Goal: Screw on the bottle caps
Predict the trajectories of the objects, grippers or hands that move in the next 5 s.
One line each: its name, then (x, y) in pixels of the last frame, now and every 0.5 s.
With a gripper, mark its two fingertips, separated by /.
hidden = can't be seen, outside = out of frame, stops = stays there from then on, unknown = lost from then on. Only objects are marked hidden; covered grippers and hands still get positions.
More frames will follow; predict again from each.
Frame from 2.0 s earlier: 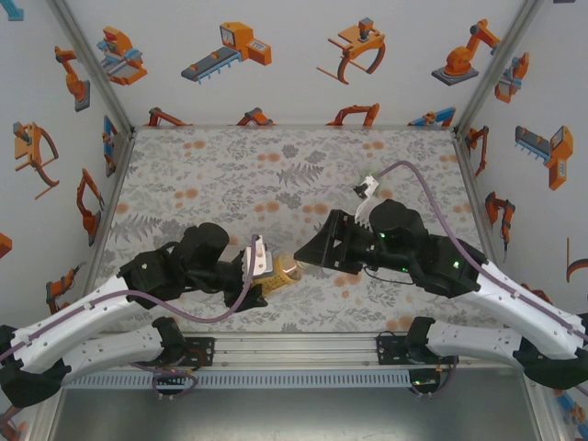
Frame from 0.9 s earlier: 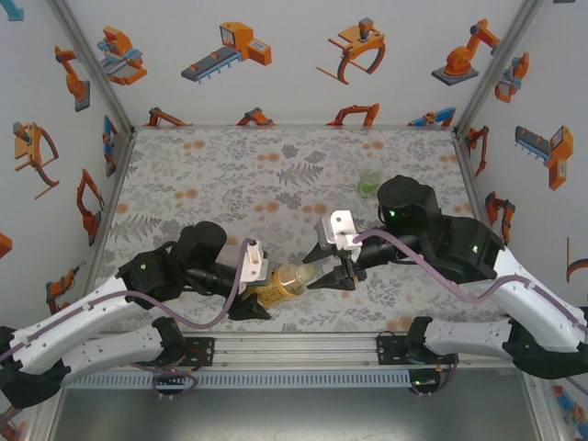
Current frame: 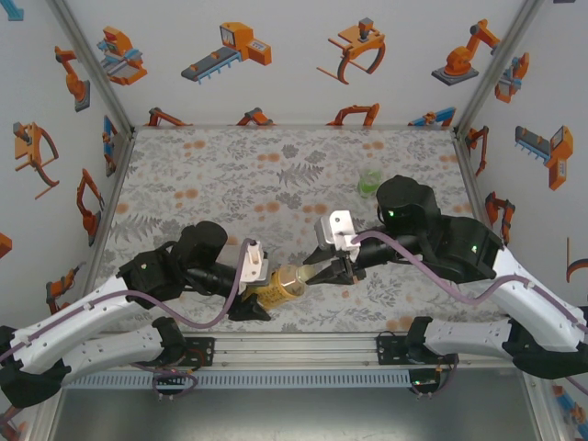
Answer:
yellow-labelled bottle: (278, 286) (276, 279) (279, 267) (284, 262) (289, 268) (293, 273) (293, 274) (292, 275) (293, 274) (291, 231) (293, 202)
pale yellow bottle cap: (307, 273) (304, 263) (306, 252) (306, 245) (306, 248) (307, 252) (306, 252) (305, 253) (304, 252) (300, 203) (304, 176)
robot's left gripper: (281, 291)/(278, 312) (279, 280)/(279, 301) (277, 268)/(280, 288) (285, 263)/(287, 284) (303, 272)/(298, 295) (307, 279)/(299, 302) (307, 281)/(298, 304) (308, 282)/(298, 305) (308, 281)/(299, 305) (302, 233)/(307, 255) (295, 202)/(311, 216)
robot's right gripper: (301, 276)/(298, 260) (297, 248)/(302, 238) (310, 229)/(319, 233) (307, 212)/(322, 205) (315, 255)/(311, 223) (314, 265)/(307, 232) (311, 253)/(307, 226) (309, 254)/(305, 225) (308, 251)/(305, 232) (298, 191)/(305, 179) (312, 147)/(326, 148)

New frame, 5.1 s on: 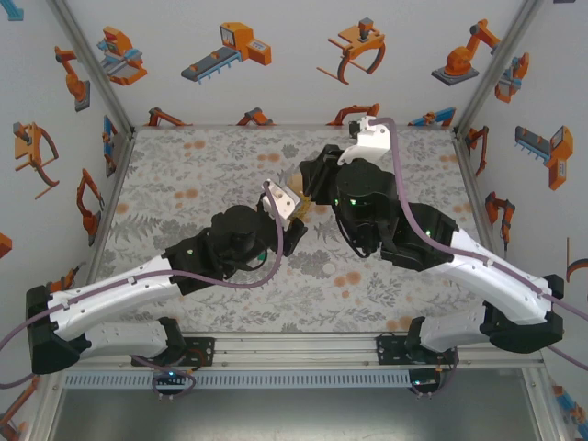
yellow-labelled bottle: (294, 198) (291, 207) (287, 234) (287, 261) (286, 264) (287, 265) (291, 260) (299, 237) (311, 206) (325, 200) (336, 195)
pale yellow bottle cap: (305, 172) (299, 179) (292, 209) (288, 242) (287, 246) (289, 246) (295, 238) (303, 210) (311, 175) hidden hidden
robot's left gripper: (296, 202)/(311, 216) (290, 199)/(303, 217) (306, 244)/(305, 270) (308, 266)/(300, 292) (308, 268)/(299, 295) (310, 268)/(301, 295) (311, 269)/(302, 295) (314, 238)/(316, 261) (311, 207)/(323, 224) (289, 192)/(316, 221) (252, 212)/(281, 233)
robot's right gripper: (313, 147)/(327, 149) (302, 171)/(321, 157) (309, 234)/(312, 200) (293, 248)/(288, 219) (291, 247)/(287, 220) (290, 249)/(285, 221) (288, 242)/(285, 221) (297, 199)/(304, 184) (314, 150)/(328, 148) (321, 153)/(335, 151) (340, 141)/(353, 140)

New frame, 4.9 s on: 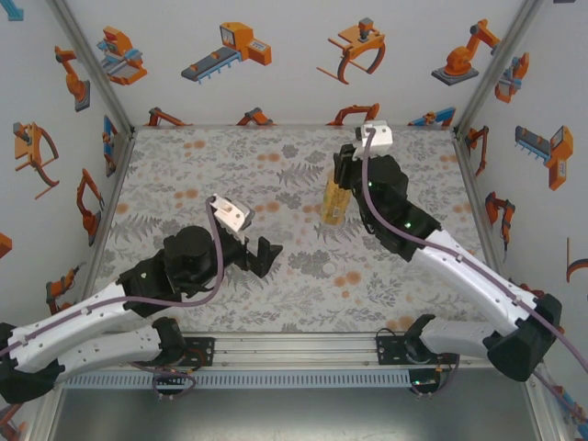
yellow-labelled bottle: (336, 196) (335, 181) stops
clear bottle with green label patch: hidden (245, 256) (245, 256) (245, 256) (245, 256) (245, 256) (245, 256) (245, 256) (245, 256) (245, 244) (245, 231)
robot's left gripper: (253, 211)/(281, 233) (243, 227)/(270, 245) (243, 233)/(270, 249) (240, 235)/(266, 250) (228, 235)/(256, 253) (244, 239)/(259, 266) (239, 235)/(249, 262) (237, 238)/(244, 263) (238, 245)/(244, 267) (240, 247)/(244, 262) (238, 232)/(246, 247)
robot's right gripper: (339, 142)/(352, 140) (335, 131)/(346, 129) (331, 132)/(341, 130) (327, 132)/(344, 129) (335, 117)/(355, 112) (361, 142)/(382, 138) (374, 167)/(396, 162) (377, 173)/(398, 168) (374, 178)/(395, 173) (378, 182)/(398, 178) (369, 195)/(386, 191)

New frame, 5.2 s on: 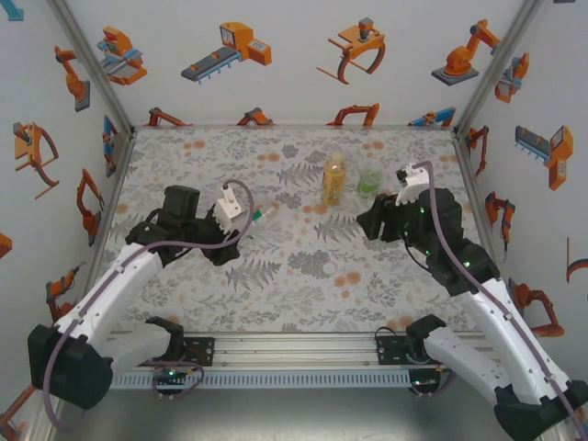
clear bottle with green label patch: (245, 226) (232, 218) (229, 221) stops
robot's left gripper: (237, 229)/(247, 243) (231, 222)/(242, 235) (227, 227)/(238, 238) stops
robot's right gripper: (363, 202)/(379, 199) (349, 228)/(366, 228) (333, 244)/(349, 244) (324, 246)/(339, 246) (321, 247)/(336, 248) (320, 250)/(335, 250) (319, 251)/(333, 252) (321, 252)/(329, 253) (308, 247)/(314, 248) (322, 251)/(330, 256) (322, 243)/(335, 248)

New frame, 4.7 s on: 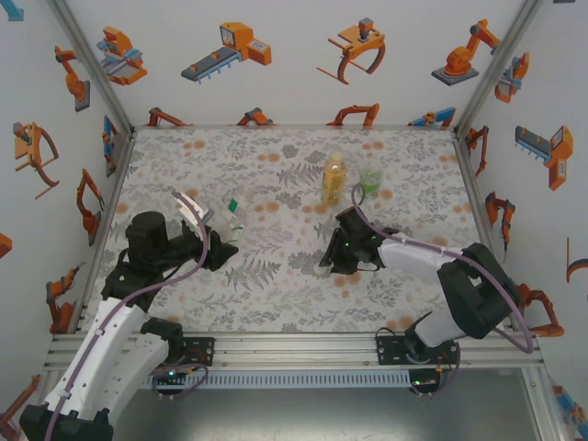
clear bottle with green label patch: (227, 220) (227, 220) (227, 220) (227, 220) (231, 222) (251, 250) (262, 267) (272, 280) (275, 277) stops
translucent white bottle cap: (320, 268) (320, 268) (319, 273) (318, 273) (320, 274) (318, 255) (323, 260) (325, 266) (318, 268) (314, 266) (312, 266)
robot's left gripper: (224, 224)/(237, 236) (224, 224)/(237, 236) (225, 224)/(237, 236) (225, 224)/(237, 236) (230, 227)/(241, 240) (248, 248)/(256, 265) (257, 260)/(260, 281) (266, 273)/(265, 296) (269, 269)/(270, 291) stops
robot's right gripper: (327, 252)/(337, 257) (313, 242)/(328, 245) (310, 258)/(326, 258) (310, 259)/(324, 258) (312, 258)/(325, 257) (309, 235)/(322, 233) (312, 242)/(321, 231) (319, 266)/(320, 248) (311, 270)/(311, 253) (307, 266)/(308, 249) (305, 267)/(305, 250)

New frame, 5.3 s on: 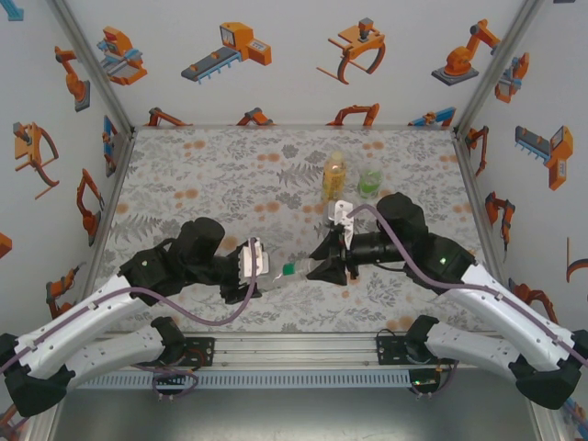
robot's left gripper: (270, 268)/(271, 290) (269, 266)/(270, 287) (269, 266)/(271, 287) (276, 259)/(278, 281) (276, 262)/(277, 284) (275, 263)/(276, 286) (275, 263)/(276, 285) (275, 264)/(276, 286) (274, 261)/(277, 283) stops
robot's right gripper: (303, 264)/(304, 249) (307, 244)/(315, 246) (314, 246)/(320, 257) (312, 229)/(326, 236) (308, 254)/(315, 229) (311, 273)/(307, 245) (309, 273)/(305, 251) (308, 268)/(308, 250) (315, 241)/(322, 245) (321, 244)/(326, 255) (323, 232)/(335, 231)

